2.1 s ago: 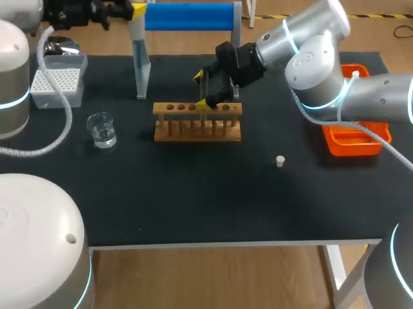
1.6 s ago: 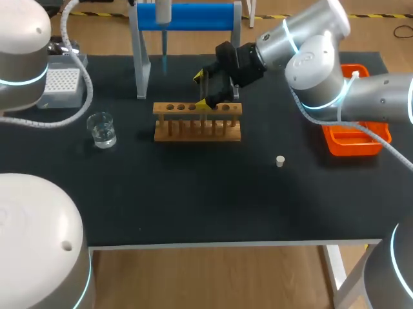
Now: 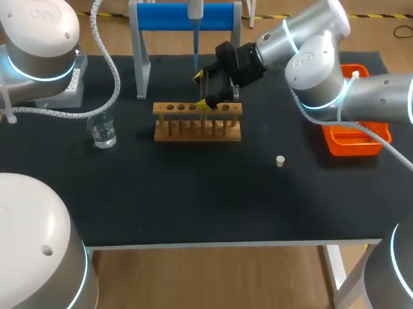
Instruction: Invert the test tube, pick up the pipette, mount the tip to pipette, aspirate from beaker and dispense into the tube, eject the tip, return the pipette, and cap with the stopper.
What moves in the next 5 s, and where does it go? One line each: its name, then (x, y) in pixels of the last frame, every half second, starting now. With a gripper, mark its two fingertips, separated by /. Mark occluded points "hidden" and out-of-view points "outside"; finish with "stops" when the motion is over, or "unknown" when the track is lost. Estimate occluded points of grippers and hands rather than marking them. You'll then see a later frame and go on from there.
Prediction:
white and blue pipette with tip: (196, 5) (196, 5) (201, 1) (203, 4) (203, 10) (201, 12) (199, 14) (202, 14) (201, 16) (200, 18) (201, 21)

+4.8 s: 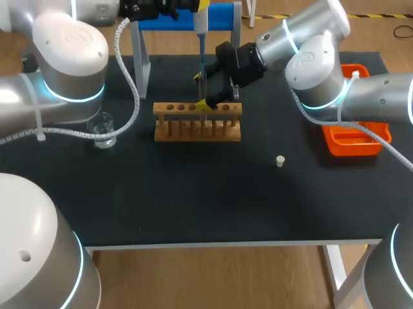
white and blue pipette with tip: (201, 20) (201, 23) (202, 26) (202, 29) (202, 31) (202, 33) stops
robot's left gripper: outside outside/(210, 1) outside/(211, 5) (207, 2)/(211, 8) (206, 6)/(211, 11) stops
robot's right gripper: (195, 106)/(193, 83) (195, 106)/(193, 83) (195, 106)/(193, 83) (195, 106)/(193, 83) (195, 106)/(193, 83) (195, 106)/(193, 83) (195, 106)/(193, 83) (195, 106)/(193, 83) (195, 106)/(193, 83) (211, 106)/(210, 83) (233, 102)/(234, 77)

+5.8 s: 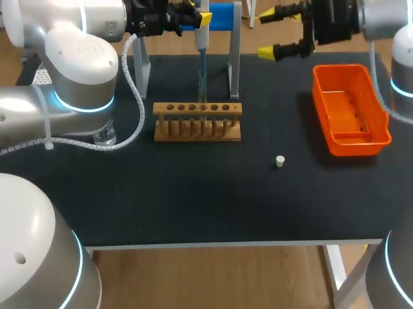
robot's right gripper: (255, 51)/(256, 22) (249, 13)/outside outside outside outside outside outside outside outside outside outside

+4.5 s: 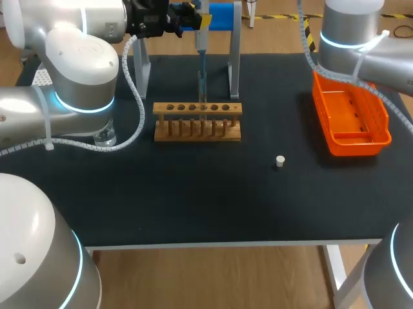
robot's right gripper: outside outside outside (233, 23)/(234, 1) (249, 71)/(248, 45) (237, 92)/(235, 67) (217, 99)/(214, 77) (203, 103)/(200, 81) (193, 105)/(191, 83) (190, 107)/(189, 85) (189, 108)/(189, 86)

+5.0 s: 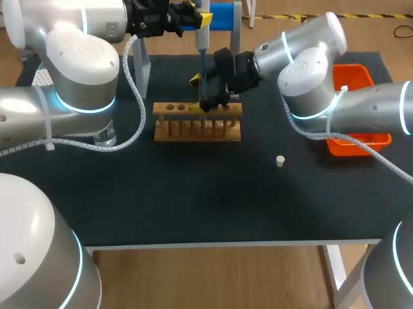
white and blue pipette with tip: (203, 36) (203, 36) (203, 33) (205, 31) (206, 27) (207, 22) (209, 16) (200, 10) (179, 33) (170, 67) (182, 87)
robot's left gripper: (206, 10)/(211, 15) (206, 10)/(211, 15) (207, 7)/(212, 13) (208, 5)/(214, 10) (210, 0)/(215, 6) outside outside outside outside/(186, 5) (169, 42)/(177, 49) (188, 65)/(195, 72)

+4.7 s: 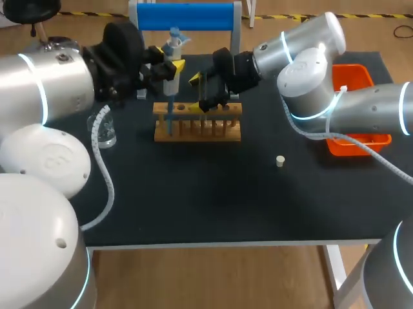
white and blue pipette with tip: (172, 79) (190, 92) (199, 93) (204, 95) stops
robot's left gripper: (175, 53)/(182, 60) (194, 67)/(200, 74) (206, 70)/(211, 78) (211, 71)/(216, 79) (210, 75)/(214, 82) stops
robot's right gripper: (188, 108)/(188, 86) (188, 108)/(188, 86) (188, 108)/(188, 86) (188, 108)/(188, 86) (188, 108)/(188, 86) (188, 108)/(188, 86) (205, 110)/(206, 87) (226, 117)/(226, 92) (245, 116)/(242, 88) (240, 114)/(235, 87) (225, 113)/(221, 87)

